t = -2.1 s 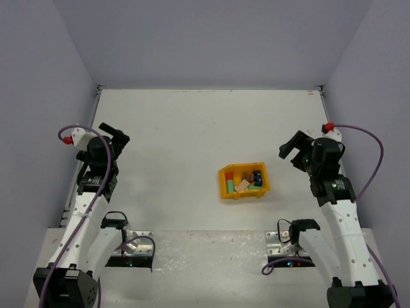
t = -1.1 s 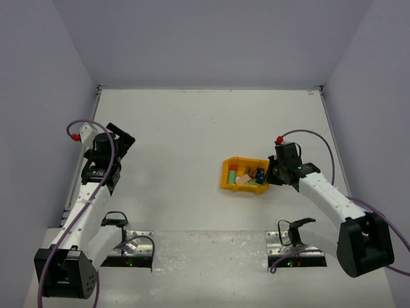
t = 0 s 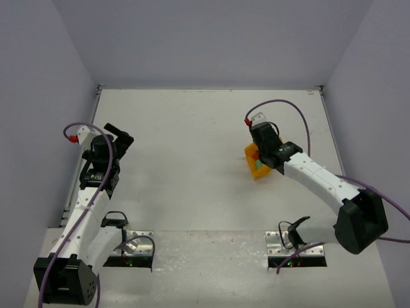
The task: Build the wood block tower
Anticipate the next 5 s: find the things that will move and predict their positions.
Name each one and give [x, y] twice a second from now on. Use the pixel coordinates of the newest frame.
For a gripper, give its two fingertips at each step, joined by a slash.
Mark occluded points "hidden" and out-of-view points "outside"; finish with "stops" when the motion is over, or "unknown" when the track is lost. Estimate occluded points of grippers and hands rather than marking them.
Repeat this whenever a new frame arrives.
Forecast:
yellow plastic bin: [263, 158] [267, 138] [258, 143] [251, 144] [247, 144] [250, 144] [270, 142] [279, 138] [264, 129] [272, 123] [272, 123]
green cylinder block: [259, 164] hidden hidden hidden hidden [201, 185] [165, 226] [159, 226] stops
red cube block: [255, 156] hidden hidden hidden hidden hidden [242, 148] [242, 148] hidden [242, 148] [242, 148]
robot's left gripper: [110, 150]/[125, 133] [110, 150]/[125, 133] [111, 151]/[127, 134] [112, 151]/[127, 135] [111, 151]/[127, 134] [111, 151]/[127, 134] [122, 156]/[138, 141] [131, 178]/[150, 165] [135, 195]/[153, 181] [137, 194]/[155, 180] [149, 154]/[167, 142]
robot's right gripper: [276, 147]/[277, 147] [268, 132]/[268, 132] [260, 134]/[261, 133] [251, 135]/[251, 134] [241, 137]/[241, 137] [240, 138]/[240, 137] [267, 135]/[268, 135] [288, 134]/[288, 134] [280, 122]/[281, 122] [286, 120]/[292, 125] [276, 122]/[294, 130]

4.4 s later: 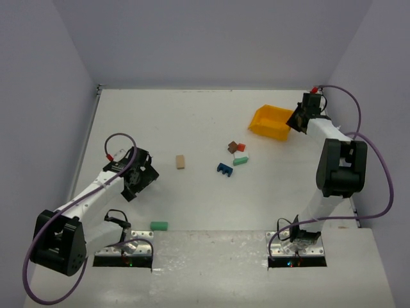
dark blue notched block: [225, 169] [225, 169] [225, 169] [225, 169] [225, 169] [220, 170] [218, 172] [219, 174] [220, 179] [218, 183] [217, 182]
robot's left gripper: [136, 194]/[154, 180] [146, 159]/[164, 146] [161, 154]/[178, 145] [164, 156]/[182, 149] [174, 162]/[192, 157] [187, 167]/[203, 165] [204, 168]/[216, 169] [212, 169]/[215, 170] [216, 172]/[217, 175] [216, 176]/[216, 181] [216, 177]/[215, 183]
robot's right gripper: [288, 122]/[291, 124] [278, 118]/[296, 127] [231, 170]/[247, 162] [223, 180]/[239, 171] [221, 178]/[233, 168] [224, 175]/[228, 171] [219, 178]/[221, 173] [218, 179]/[220, 174] [216, 186]/[223, 168] [219, 194]/[223, 177] [216, 192]/[220, 175]

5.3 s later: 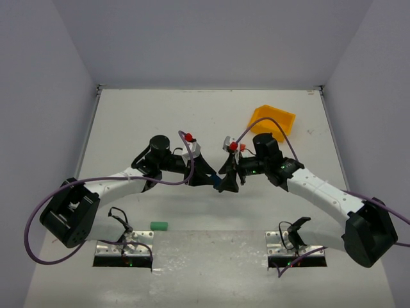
green rectangular block: hidden hidden hidden hidden hidden [240, 161] [240, 161] [242, 163] [245, 166] [253, 185] [247, 182]
robot's left gripper: [217, 176]/[216, 182] [215, 164]/[215, 186] [174, 142]/[194, 142] [148, 153]/[166, 143] stops
robot's right gripper: [215, 187]/[218, 175] [218, 180]/[220, 176] [222, 179]/[226, 175] [215, 188]/[217, 183] [213, 194]/[219, 177] [222, 162]/[239, 148] [232, 165]/[252, 161] [233, 161]/[244, 160] [238, 166]/[250, 164] [247, 187]/[259, 185] [233, 179]/[253, 174]

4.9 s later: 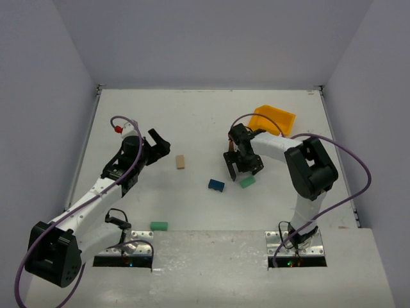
green rectangular block: [247, 182] [247, 182] [240, 174] [223, 155] hidden hidden hidden hidden hidden hidden hidden
robot's left gripper: [150, 151]/[168, 143] [150, 151]/[169, 144] [151, 152]/[169, 144] [150, 151]/[169, 144] [141, 159]/[161, 150] [137, 164]/[157, 155] [136, 164]/[156, 155] [136, 165]/[156, 155] [137, 165]/[157, 156] stops
robot's right gripper: [234, 179]/[253, 175] [236, 182]/[255, 178] [241, 183]/[251, 181] [220, 157]/[225, 147] [222, 186]/[213, 176] [224, 184]/[213, 178] [224, 185]/[213, 180] [224, 188]/[212, 183] [225, 187]/[210, 182] [227, 189]/[207, 181] [226, 189]/[206, 177]

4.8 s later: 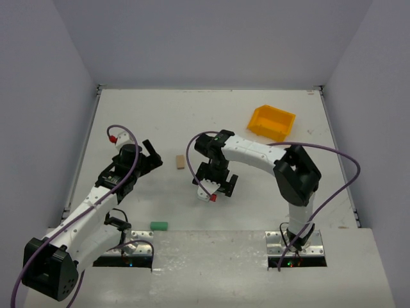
brown wooden block: hidden hidden hidden [233, 146] [233, 146] hidden [239, 146] [256, 177] [251, 180] stops
robot's left gripper: [139, 165]/[159, 157] [141, 166]/[161, 157] [144, 168]/[163, 158] [147, 156]/[166, 146] [147, 142]/[166, 133] stops
robot's right gripper: [227, 190]/[207, 181] [217, 187]/[202, 168] [231, 140]/[253, 134] [242, 156]/[262, 160] [226, 146]/[243, 146] [230, 145]/[235, 145] [234, 141]/[239, 140] [253, 175]/[259, 174] [244, 179]/[254, 174] [246, 183]/[257, 178] [248, 181]/[250, 180]

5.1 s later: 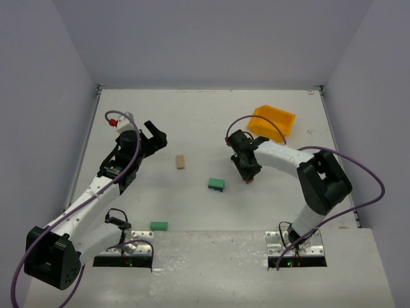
robot's right gripper: [246, 179]/[250, 177] [224, 173]/[227, 169] [217, 176]/[218, 171] [218, 180]/[218, 175] [218, 182]/[219, 177] [218, 182]/[219, 177] [218, 183]/[219, 177] [217, 185]/[219, 178] stops

